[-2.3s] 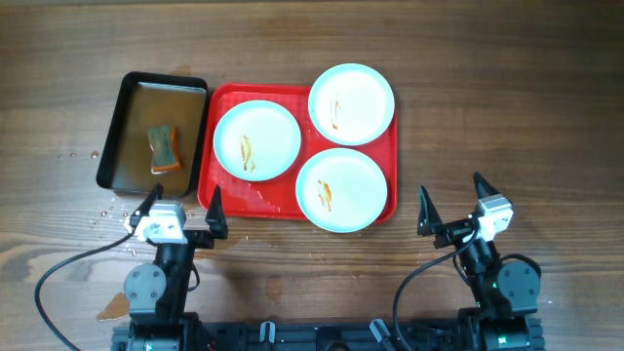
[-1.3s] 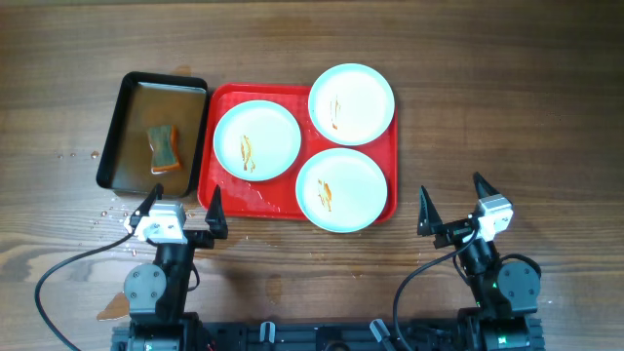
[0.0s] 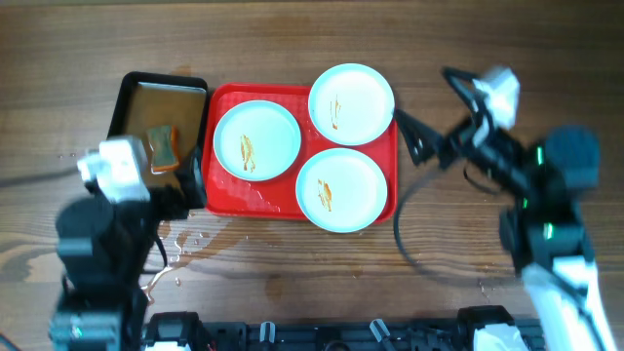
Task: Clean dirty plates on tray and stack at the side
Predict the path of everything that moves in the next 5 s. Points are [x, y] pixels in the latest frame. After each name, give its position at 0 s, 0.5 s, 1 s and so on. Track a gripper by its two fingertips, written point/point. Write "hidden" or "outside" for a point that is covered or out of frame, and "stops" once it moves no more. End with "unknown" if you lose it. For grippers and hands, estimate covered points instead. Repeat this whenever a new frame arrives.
robot's left gripper: [134, 152]/[193, 148] [137, 135]/[189, 119] [142, 143]/[186, 124] [129, 144]/[171, 119] [132, 145]/[173, 121] [134, 147]/[176, 127] [133, 143]/[175, 128] [131, 138]/[175, 123] stops
robot's right gripper: [391, 105]/[434, 67] [316, 83]/[348, 64] [255, 112]/[284, 99] [272, 128]/[306, 124] [286, 127]/[308, 124] [290, 127]/[304, 125] [290, 131]/[304, 130] [294, 135]/[301, 135] stops

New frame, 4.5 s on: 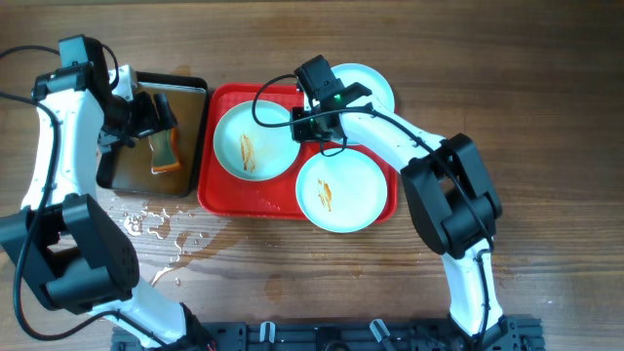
green and orange sponge: [164, 148] [164, 148] [164, 148] [164, 148] [164, 148] [164, 148] [164, 148] [164, 148] [164, 148] [164, 154] [176, 152]
robot's left gripper: [131, 138]/[175, 123] [131, 138]/[175, 123] [131, 138]/[175, 123] [131, 138]/[175, 123] [131, 138]/[175, 123] [131, 138]/[175, 123] [135, 131]/[178, 115] [120, 142]/[162, 118] [136, 155]/[170, 136] [161, 166]/[164, 164] [170, 160]/[170, 160]

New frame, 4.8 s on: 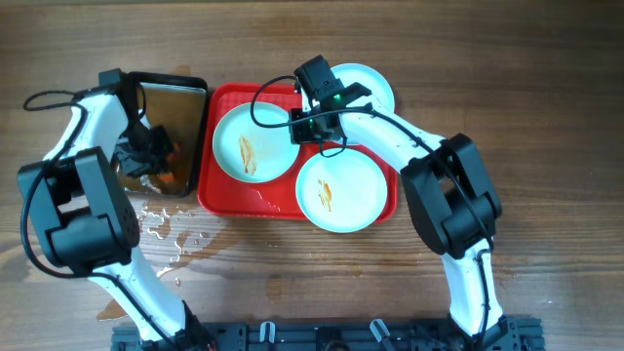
green and orange sponge: [165, 162] [193, 138] [238, 134] [251, 157] [250, 161] [238, 153] [251, 148] [246, 149] [236, 157] [247, 157] [212, 145]
robot's left gripper: [165, 170]/[165, 170] [194, 138]/[194, 138] [237, 141]/[238, 141] [247, 163]/[247, 163] [235, 160]/[235, 160] [240, 159]/[240, 159] [250, 156]/[250, 156] [250, 153]/[250, 153] [226, 173]/[226, 173] [251, 159]/[251, 159] [218, 136]/[218, 136]
robot's right gripper: [298, 135]/[298, 135] [298, 135]/[298, 135] [298, 135]/[298, 135] [297, 135]/[298, 135] [297, 136]/[298, 136] [301, 138]/[301, 138] [300, 140]/[300, 140] [292, 148]/[293, 148] stops

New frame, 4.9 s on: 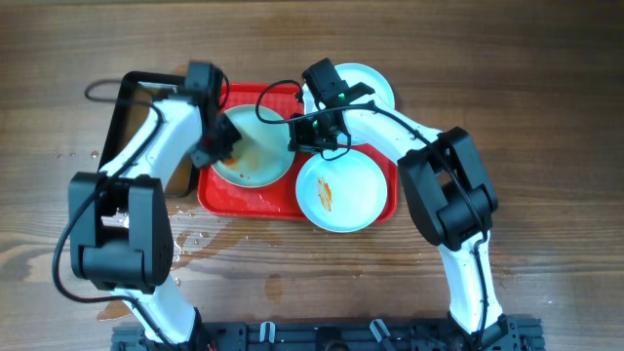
green and orange sponge: [225, 149] [159, 127] [152, 127] [159, 132] [171, 135] [201, 139] [221, 138] [230, 136] [241, 142] [253, 148] [264, 154]
pale blue plate: [252, 145] [256, 146] [275, 113] [275, 79] [272, 96] [270, 127] [270, 139] [272, 145] [272, 141] [273, 136] [273, 132]
pale blue plate: [351, 104] [351, 104] [351, 104] [351, 104] [351, 104] [360, 103] [367, 102] stops
pale blue plate: [341, 190] [341, 190] [341, 190] [341, 190] [341, 190] [352, 189] [360, 188] stops
red tray: [298, 151] [298, 151] [298, 151] [298, 151] [298, 151] [309, 151] [317, 150] stops
black pan of water: [153, 135] [153, 135] [153, 135] [153, 135] [153, 135] [166, 133] [175, 132] stops
robot's left gripper: [222, 153]/[222, 152] [158, 120]/[158, 120] [154, 130]/[155, 130] [161, 135]/[161, 135] [165, 134]/[165, 134] [208, 147]/[209, 147] [220, 135]/[220, 135] [230, 138]/[231, 138] [258, 147]/[258, 147] [251, 145]/[251, 144] [262, 156]/[263, 156]
robot's right gripper: [291, 149]/[291, 149] [293, 148]/[293, 148] [323, 100]/[324, 100] [301, 82]/[301, 82] [309, 77]/[310, 76] [321, 113]/[321, 113] [306, 132]/[306, 132] [297, 134]/[317, 136] [303, 133]/[314, 134] [313, 140]/[314, 140] [314, 140]/[315, 140]

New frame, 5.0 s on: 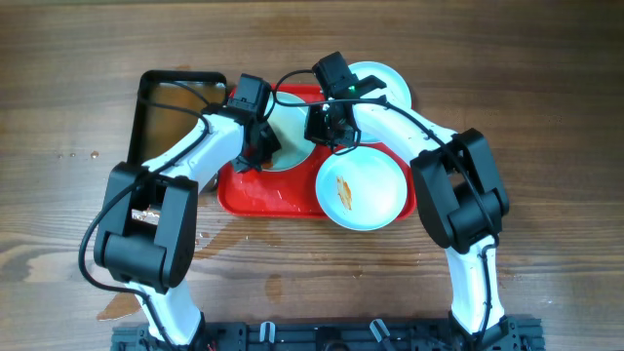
robot's left gripper: [262, 156]/[263, 156] [263, 167]/[263, 167] [250, 164]/[278, 153] [248, 151]/[260, 149] [245, 143]/[265, 139] [257, 135]/[257, 135] [262, 155]/[262, 155] [262, 129]/[262, 129] [267, 152]/[267, 152] [272, 141]/[272, 141] [251, 138]/[251, 138]

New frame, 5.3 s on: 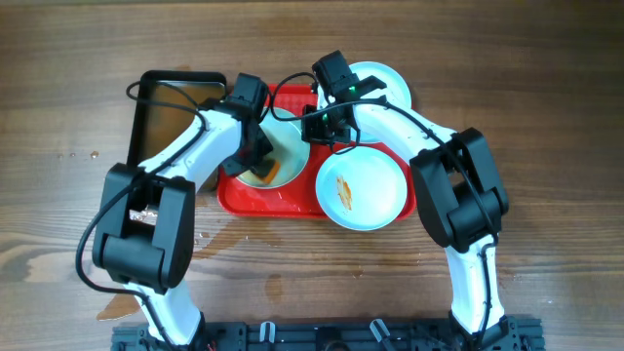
green and orange sponge: [264, 168] [240, 152] [216, 136] [192, 129] [177, 133] [177, 133] [177, 135] [187, 132] [221, 126] [225, 120] [229, 113]
pale blue plate: [267, 148] [266, 143] [264, 138] [272, 121] [290, 95] [292, 94] [277, 116] [287, 104] [409, 86] [434, 110] [458, 134]
robot's left gripper: [250, 163]/[250, 163] [255, 147]/[255, 147] [240, 95]/[240, 95] [170, 123]/[170, 123] [164, 116]/[164, 116] [164, 116]/[164, 116] [165, 118]/[165, 118] [174, 117]/[174, 117] [213, 108]/[213, 108] [222, 92]/[222, 92] [222, 92]/[222, 92]
robot's right gripper: [306, 139]/[307, 139] [305, 138]/[305, 138] [303, 139]/[303, 139] [309, 139]/[309, 139] [334, 88]/[334, 87] [333, 74]/[334, 74] [319, 102]/[319, 102] [333, 96]/[333, 96] [460, 102]/[461, 102] [500, 158]/[505, 162] [473, 131]/[488, 142]

